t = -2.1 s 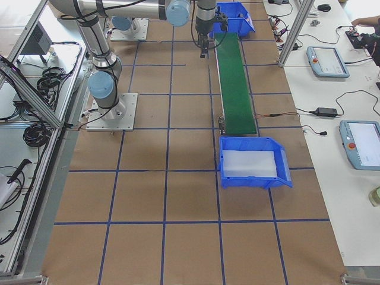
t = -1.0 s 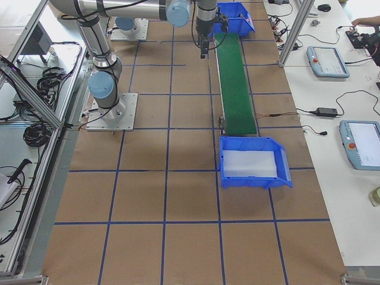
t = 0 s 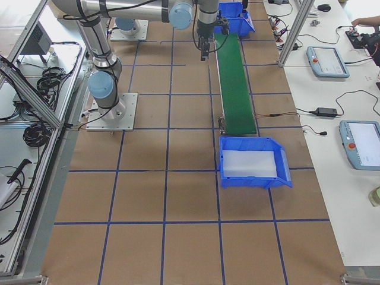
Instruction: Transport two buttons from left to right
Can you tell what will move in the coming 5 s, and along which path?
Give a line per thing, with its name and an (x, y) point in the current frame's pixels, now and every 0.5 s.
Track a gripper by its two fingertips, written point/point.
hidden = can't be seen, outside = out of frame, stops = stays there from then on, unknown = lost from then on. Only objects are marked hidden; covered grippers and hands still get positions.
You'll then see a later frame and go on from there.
yellow push button: hidden hidden hidden hidden (246, 6) (244, 11) (241, 17) (238, 25) (235, 34) (233, 42) (233, 43)
robot's left gripper: (243, 5)/(244, 13) (242, 8)/(243, 15) (241, 12)/(241, 19) (240, 17)/(240, 22) (243, 7)/(243, 11) outside (239, 9)/(239, 13) (233, 24)/(234, 28) (231, 33)/(232, 37) (233, 26)/(235, 34) (240, 6)/(242, 14)
robot's right gripper: (200, 48)/(203, 60) (203, 48)/(206, 60) (204, 49)/(207, 60) (204, 49)/(206, 60) (204, 49)/(206, 61) (204, 49)/(207, 61) (204, 50)/(207, 61) (203, 52)/(206, 63) (203, 53)/(206, 65) stops

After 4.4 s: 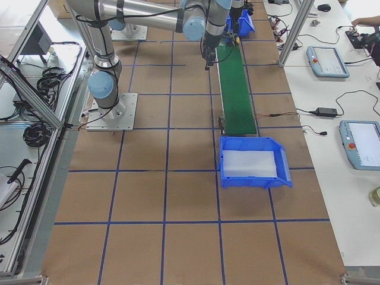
yellow push button: (233, 42) (233, 43) (233, 44) (233, 45) (234, 47) (234, 48) (234, 50) (235, 51) (235, 53) stops
robot's left gripper: (232, 29)/(234, 36) (240, 9)/(242, 17) (241, 1)/(242, 9) (242, 4)/(242, 11) (241, 5)/(241, 12) (240, 12)/(239, 19) (238, 18)/(237, 25) (239, 20)/(238, 24) (239, 11)/(239, 14) (234, 0)/(235, 3) (232, 11)/(234, 14)
robot's right gripper: (204, 58)/(207, 70) (204, 58)/(206, 69) (197, 52)/(200, 63) (194, 49)/(196, 61) (194, 49)/(197, 60) (195, 48)/(197, 60) (197, 46)/(199, 58) (201, 48)/(204, 60) (206, 44)/(209, 55) (209, 39)/(212, 51) (207, 39)/(210, 51)

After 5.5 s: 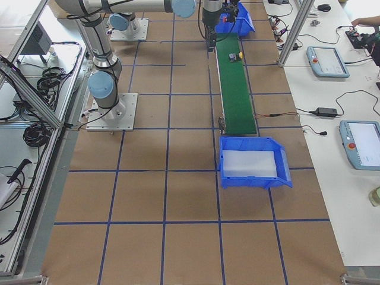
yellow push button: (236, 57) (236, 58) (236, 60) (236, 61) (237, 63) (237, 65) (237, 66) (238, 67) (238, 68) (240, 70) (242, 76)
robot's left gripper: (232, 23)/(233, 26) (232, 28)/(233, 31) (235, 18)/(237, 25) (232, 4)/(235, 12) outside/(227, 6) outside/(227, 4) outside/(226, 4) outside/(223, 0) outside stops
robot's right gripper: (209, 39)/(211, 51) (219, 40)/(222, 52) (230, 43)/(233, 55) (238, 51)/(240, 62) (241, 54)/(243, 65) (240, 57)/(242, 67) (235, 61)/(237, 71) (234, 62)/(236, 72) (234, 66)/(235, 71) (237, 66)/(238, 71) (238, 73)/(240, 78)

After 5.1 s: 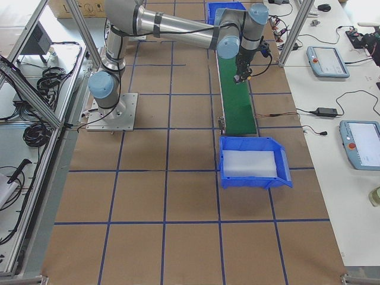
yellow push button: (242, 78) (238, 100) (234, 122) (233, 139) (235, 151) (237, 158) (238, 162) (238, 165) stops
red push button: hidden hidden (232, 49) (232, 49) (233, 51) (233, 52) (233, 54) (233, 55) (234, 56) (234, 58) hidden
robot's right gripper: (238, 76)/(240, 82) (235, 98)/(239, 104) (229, 120)/(232, 126) (227, 138)/(229, 145) (231, 150)/(233, 157) (233, 154)/(235, 161) (234, 159)/(236, 166) (235, 161)/(237, 168) (235, 160)/(238, 169) (235, 159)/(238, 168) (244, 149)/(248, 158)

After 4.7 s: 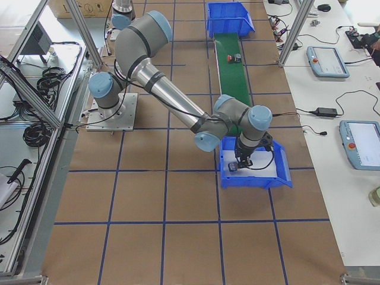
red push button: (234, 58) hidden hidden hidden (235, 65) (235, 66) (236, 68) (236, 69) (237, 71) (237, 73) (237, 74)
robot's right gripper: (238, 157)/(241, 166) (248, 141)/(252, 150) (260, 107)/(265, 115) (258, 78)/(263, 85) (244, 67)/(247, 75) (245, 62)/(246, 70) (247, 59)/(249, 66) (246, 58)/(247, 65) (245, 62)/(247, 69) (245, 64)/(246, 71) (244, 67)/(246, 74)

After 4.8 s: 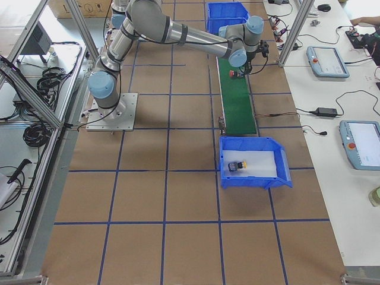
red push button: (237, 74) (237, 75) (237, 76) (239, 81) (242, 87) (245, 98) (250, 118) (254, 139) (259, 153) (263, 159) (263, 163)
robot's right gripper: (244, 66)/(246, 73) (244, 70)/(246, 77) (243, 74)/(244, 80) (243, 74)/(244, 79) (249, 82)/(250, 88) (252, 107)/(255, 113) (254, 128)/(258, 135) (259, 140)/(263, 147) (267, 149)/(271, 156) (270, 156)/(274, 162) (270, 160)/(274, 167)

